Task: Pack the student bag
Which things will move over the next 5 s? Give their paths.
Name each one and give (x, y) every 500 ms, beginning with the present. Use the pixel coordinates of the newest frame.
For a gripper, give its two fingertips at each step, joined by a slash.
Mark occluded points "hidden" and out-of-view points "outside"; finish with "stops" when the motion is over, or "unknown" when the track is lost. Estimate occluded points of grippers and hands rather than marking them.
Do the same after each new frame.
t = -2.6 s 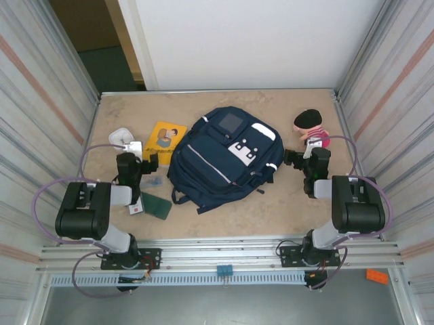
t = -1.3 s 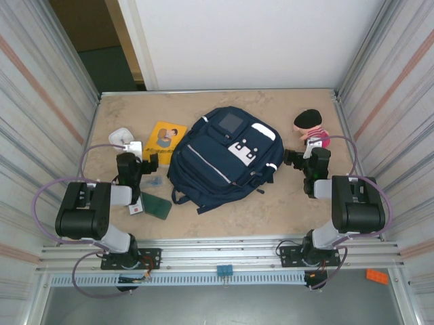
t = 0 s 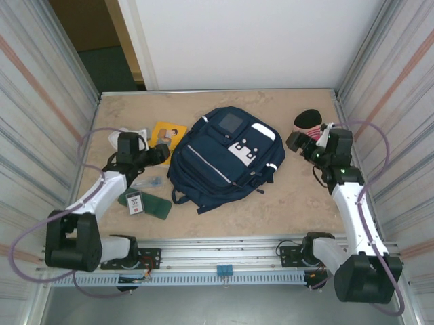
navy blue backpack: (224, 158) (224, 160) (223, 161) (223, 162) (222, 162) (222, 162) (221, 162) (214, 163) (206, 165) (206, 164) (205, 160)
yellow book: (164, 143) (163, 143) (162, 143) (160, 144) (158, 144) stops
left gripper: (166, 147)/(169, 156) (176, 163)/(178, 172) (186, 179)/(187, 188) (202, 185)/(200, 193) (218, 188)/(215, 195) (225, 189)/(222, 194) (225, 181)/(223, 185) (214, 166)/(213, 169) (200, 155)/(199, 157) (202, 152)/(201, 155) (204, 150)/(203, 152)
right gripper: (287, 144)/(292, 133) (269, 156)/(273, 148) (250, 169)/(255, 162) (254, 173)/(259, 164) (264, 173)/(269, 163) (267, 176)/(272, 166) (265, 181)/(269, 172) (260, 184)/(262, 176) (253, 184)/(258, 174) (252, 183)/(261, 169) (253, 178)/(258, 167)

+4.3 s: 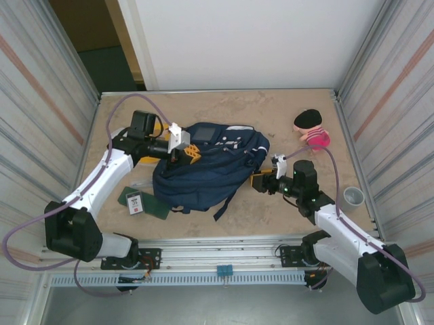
left gripper: (200, 154)/(199, 156) (204, 150)/(203, 153) (201, 150)/(200, 152) (195, 146)/(194, 149) (192, 145)/(192, 148) (193, 145)/(193, 148) (197, 145)/(197, 148) (201, 145)/(200, 148) (201, 146)/(201, 149) (198, 148)/(198, 151) (195, 151)/(195, 153)
right gripper: (252, 185)/(262, 170) (252, 179)/(259, 168) (254, 179)/(259, 167) (249, 178)/(250, 169) (248, 171)/(250, 164) (248, 167)/(251, 161) (248, 169)/(251, 163) (247, 171)/(250, 165) (246, 172)/(249, 166) (245, 171)/(247, 167) (244, 171)/(245, 167)

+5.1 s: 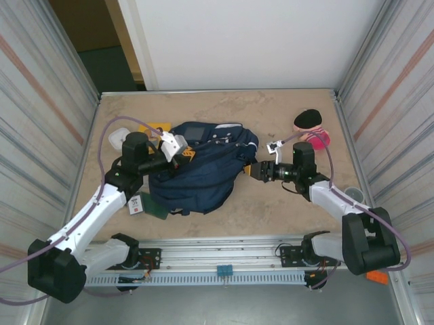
navy blue backpack: (201, 167) (201, 167) (201, 167) (204, 166) (207, 164) (210, 162) (213, 158) (216, 153) (219, 148) (222, 153) (224, 158)
left gripper: (194, 151)/(194, 154) (194, 149)/(194, 152) (194, 148)/(194, 151) (198, 148)/(198, 150) (203, 148)/(203, 150) (209, 148)/(209, 150) (220, 148)/(220, 151) (227, 144)/(228, 146) (235, 139)/(235, 142) (237, 143)/(236, 146) (231, 140)/(232, 146)
right gripper: (244, 171)/(245, 167) (242, 171)/(243, 168) (240, 172)/(240, 168) (240, 173)/(240, 170) (241, 174)/(241, 171) (241, 176)/(241, 172) (239, 178)/(239, 175) (231, 180)/(231, 177) (222, 182)/(223, 179) (233, 175)/(234, 172) (236, 168)/(237, 165)

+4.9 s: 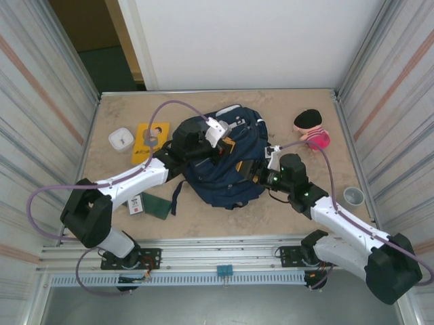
navy blue backpack: (224, 157) (223, 162) (219, 162) (218, 163) (218, 163) (219, 163) (219, 164) (219, 165) (225, 167) (232, 169) (238, 171)
left gripper: (234, 142)/(233, 146) (218, 136)/(229, 146) (225, 187)/(222, 196) (222, 191)/(219, 197) (218, 190)/(217, 194) (219, 191)/(218, 194) (218, 196)/(217, 199) (215, 201)/(214, 204) (209, 194)/(208, 197) (202, 187)/(202, 190) (196, 180)/(196, 183)
right gripper: (237, 168)/(238, 165) (232, 169)/(233, 165) (225, 165)/(226, 162) (222, 167)/(223, 164) (222, 169)/(223, 165) (225, 170)/(226, 167) (226, 173)/(226, 170) (225, 176)/(226, 173) (231, 168)/(232, 165) (237, 161)/(238, 157) (243, 153)/(243, 150)

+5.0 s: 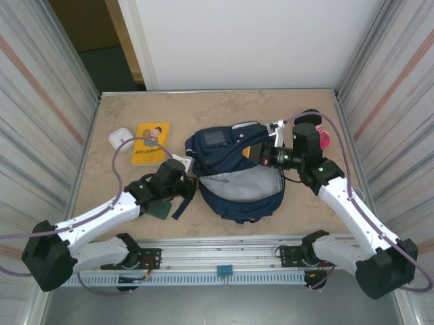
navy blue backpack: (238, 171) (235, 168) (231, 165) (234, 157) (235, 154) (235, 154) (237, 154) (247, 153) stops
yellow book: (151, 144) (151, 144) (151, 144) (151, 144) (151, 144) (151, 144) (151, 144) (156, 145) (171, 155) (174, 158) (173, 158)
left gripper: (196, 180)/(196, 183) (192, 171)/(193, 174) (189, 161)/(189, 166) (195, 163)/(197, 171) (188, 155)/(190, 164) (170, 142)/(172, 150) (159, 132)/(160, 139) (169, 134)/(171, 140) (185, 143)/(187, 150) (162, 136)/(166, 145) (156, 139)/(161, 147)
right gripper: (243, 153)/(243, 150) (241, 155)/(242, 152) (239, 157)/(240, 154) (239, 171)/(241, 165) (229, 168)/(231, 162) (212, 154)/(212, 149) (202, 144)/(202, 138) (222, 144)/(224, 139) (228, 145)/(229, 139) (198, 153)/(199, 143) (189, 156)/(190, 147)

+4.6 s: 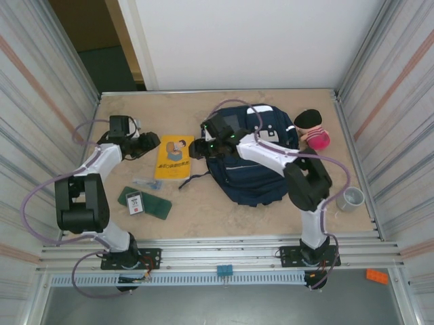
yellow book: (174, 158) (173, 158) (171, 158) (171, 158) (174, 155) (180, 150) (192, 144) (201, 158) (207, 155) stops
left gripper: (155, 134)/(160, 143) (157, 140)/(161, 147) (158, 145)/(161, 152) (160, 150)/(163, 156) (165, 150)/(167, 155) (172, 151)/(174, 155) (185, 154)/(187, 157) (195, 169)/(198, 172) (199, 165)/(203, 168) (202, 162)/(205, 165) (196, 159)/(200, 162)
right gripper: (191, 154)/(191, 144) (189, 157)/(190, 148) (188, 159)/(188, 151) (187, 161)/(187, 155) (189, 162)/(189, 155) (195, 159)/(196, 152) (218, 150)/(220, 142) (232, 171)/(238, 166) (223, 172)/(232, 178) (217, 172)/(225, 178) (219, 174)/(222, 169)

